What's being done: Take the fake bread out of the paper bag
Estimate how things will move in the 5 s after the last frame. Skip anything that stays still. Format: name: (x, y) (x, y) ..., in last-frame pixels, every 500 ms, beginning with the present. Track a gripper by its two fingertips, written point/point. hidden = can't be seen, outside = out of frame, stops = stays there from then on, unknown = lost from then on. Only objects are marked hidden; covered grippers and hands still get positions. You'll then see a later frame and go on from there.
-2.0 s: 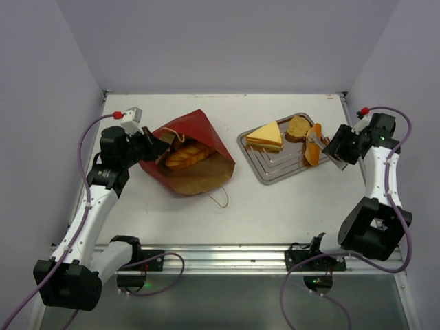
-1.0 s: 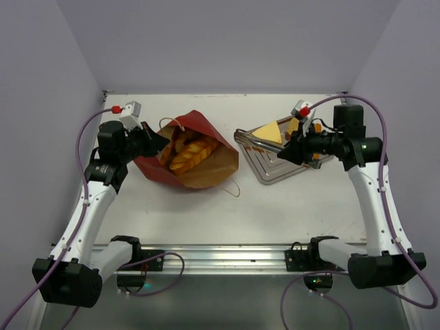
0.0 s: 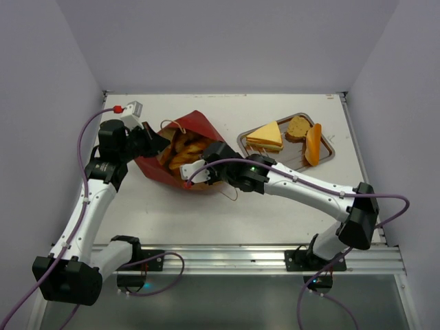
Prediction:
metal tongs: (217, 162) (212, 159) (209, 159) (208, 159) (207, 161) (203, 161) (209, 160) (225, 162) (234, 163) (244, 163) (267, 147)
braided bread loaf: (193, 155) (193, 155) (193, 155) (192, 156) (192, 157) (191, 157) (192, 160) (192, 168) (192, 174) (196, 170) (216, 139)
robot's right gripper: (221, 162)/(220, 154) (222, 159)/(220, 149) (222, 160)/(219, 150) (221, 160)/(219, 149) (219, 161)/(217, 150) (218, 162)/(215, 153) (218, 161)/(217, 153) (227, 166)/(226, 158) (234, 171)/(234, 162) (241, 176)/(241, 167) (268, 155)/(271, 146)

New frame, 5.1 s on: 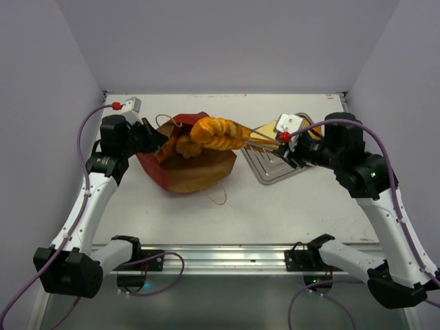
metal tongs: (271, 144) (308, 142) (315, 156) (317, 159) (317, 158) (318, 158) (319, 157) (320, 157) (319, 155) (310, 146) (269, 151)
braided bread loaf: (220, 134) (273, 119) (288, 139) (291, 145) stops
robot's right gripper: (274, 151)/(278, 142) (314, 142)/(321, 141) (314, 161)/(320, 162) (316, 161)/(322, 162) (316, 160)/(323, 162) (316, 160)/(324, 161) (317, 158)/(325, 160) (317, 157)/(326, 158) (317, 155)/(326, 156) (311, 148)/(316, 146) (271, 158)/(272, 153)

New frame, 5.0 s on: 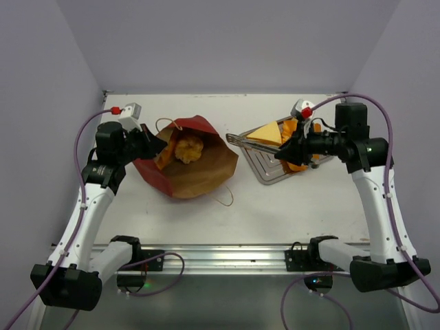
red paper bag: (186, 157) (186, 157) (186, 157) (186, 157) (186, 157) (186, 157) (186, 157) (184, 156) (183, 154) (181, 150) (181, 149)
metal tongs: (272, 149) (241, 172) (218, 157) (213, 153) (209, 152) (206, 152) (207, 152) (216, 152) (230, 153) (250, 149) (287, 137)
round crumb-topped bun: (188, 148) (188, 148) (188, 148) (188, 148) hidden hidden hidden (189, 148) (188, 150) (203, 142) (246, 116)
scored baguette: (168, 151) (168, 151) (168, 151) (168, 151) (168, 151) (168, 151) (168, 151) (169, 151) (173, 155) (177, 154) (177, 155)
robot's left gripper: (166, 143)/(166, 143) (167, 143)/(167, 143) (167, 143)/(167, 143) (167, 143)/(167, 143) (167, 143)/(167, 143) (167, 143)/(167, 143) (168, 143)/(168, 143) (166, 142)/(166, 142) (165, 140)/(165, 140) (163, 136)/(163, 136) (161, 136)/(161, 136)
robot's right gripper: (275, 156)/(277, 151) (236, 174)/(237, 168) (217, 159)/(219, 151) (215, 153)/(217, 143) (212, 154)/(214, 144) (210, 155)/(212, 144) (210, 150)/(210, 149) (220, 150)/(220, 150) (234, 154)/(234, 153) (258, 153)/(259, 152) (297, 143)/(298, 143)

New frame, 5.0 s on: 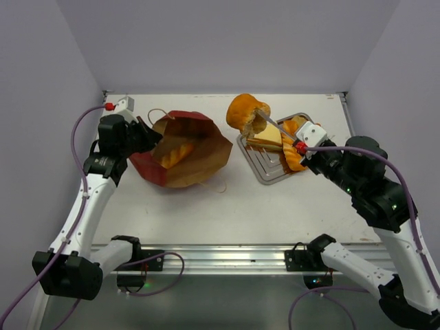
red paper bag: (181, 149) (180, 155) (179, 156) (179, 156) (179, 156) (179, 156) (180, 157) (186, 163) (189, 165) stops
metal tongs: (289, 136) (293, 151) (296, 163) (297, 167) (294, 163) (292, 159) (290, 152) (282, 154) (266, 176) (232, 184) (216, 179)
round crumb-topped bun: (247, 115) (258, 143) (268, 159) (273, 168) (272, 165) (268, 161) (268, 160) (268, 159) (268, 159) hidden (268, 159)
scored baguette: (177, 155) (177, 160) (177, 162) (177, 162) (177, 162) (177, 162) (177, 162) (175, 165) (175, 161) (178, 159) (181, 163)
robot's left gripper: (161, 136)/(161, 136) (156, 140)/(156, 140) (156, 140)/(156, 140) (155, 140)/(155, 140) (155, 141)/(155, 141) (155, 141)/(155, 141) (156, 141)/(156, 141) (163, 149)/(163, 149) (168, 155)/(168, 155) (173, 152)/(173, 152) (173, 147)/(173, 147)
robot's right gripper: (297, 143)/(298, 143) (300, 158)/(301, 157) (306, 169)/(306, 168) (305, 171)/(306, 170) (300, 166)/(302, 161) (298, 163)/(302, 155) (297, 157)/(301, 148) (285, 160)/(288, 152) (273, 180)/(274, 172) (234, 184)/(233, 176) (214, 172)/(213, 164)

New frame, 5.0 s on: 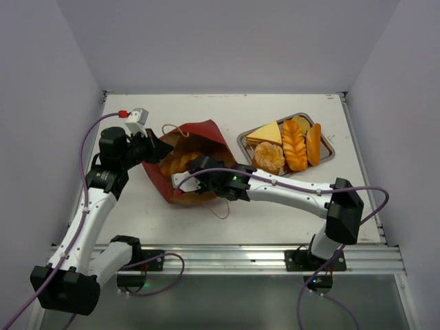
red paper bag: (190, 163) (191, 163) (191, 163) (191, 163) (191, 163) (190, 161) (187, 158) (183, 153) stops
metal tongs: (216, 179) (212, 177) (210, 175) (210, 176) (210, 177) (217, 176) (239, 172) (263, 171) (302, 153) (312, 157) (313, 153)
scored baguette: (181, 163) (181, 164) (181, 163) (181, 164) (181, 164) (184, 165) (194, 165) (211, 164) (274, 134) (292, 140) (298, 138)
robot's left gripper: (173, 147)/(173, 147) (173, 147)/(173, 147) (173, 147)/(173, 147) (174, 147)/(174, 147) (174, 148)/(174, 148) (172, 147)/(172, 147) (168, 145)/(168, 145) (164, 140)/(164, 140) stops
robot's right gripper: (214, 172)/(213, 164) (213, 173)/(211, 164) (213, 173)/(210, 163) (212, 173)/(210, 164) (212, 170)/(211, 168) (219, 170)/(219, 167) (244, 168)/(244, 164) (268, 170)/(269, 166) (315, 158)/(318, 155) (324, 168)/(327, 166) (323, 165)/(328, 159)

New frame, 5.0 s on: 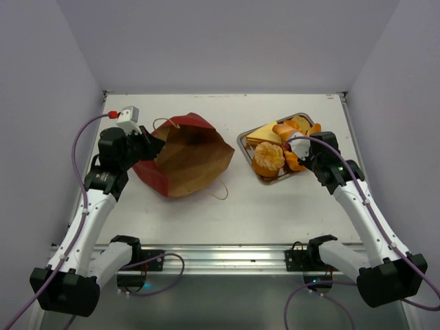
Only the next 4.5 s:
red paper bag: (184, 155) (184, 155) (190, 159) (198, 165) (190, 140) (189, 133) stops
metal tongs: (313, 153) (312, 154) (313, 155) (313, 157) (311, 159) (299, 166) (270, 185) (262, 196) (259, 202) (259, 202)
robot's left gripper: (164, 142)/(164, 142) (165, 143)/(165, 143) (167, 144)/(167, 144) (172, 149)/(172, 149) (166, 123)/(166, 123) (157, 121)/(165, 109) (140, 106)/(156, 99) (133, 133)/(153, 133) (142, 149)/(161, 149) (139, 159)/(160, 158)
robot's right gripper: (323, 165)/(328, 159) (319, 167)/(326, 158) (316, 164)/(323, 156) (307, 162)/(316, 154) (300, 163)/(308, 156) (293, 167)/(300, 160) (268, 192)/(271, 185) (263, 204)/(268, 194) (267, 200)/(276, 180) (281, 159)/(305, 145)

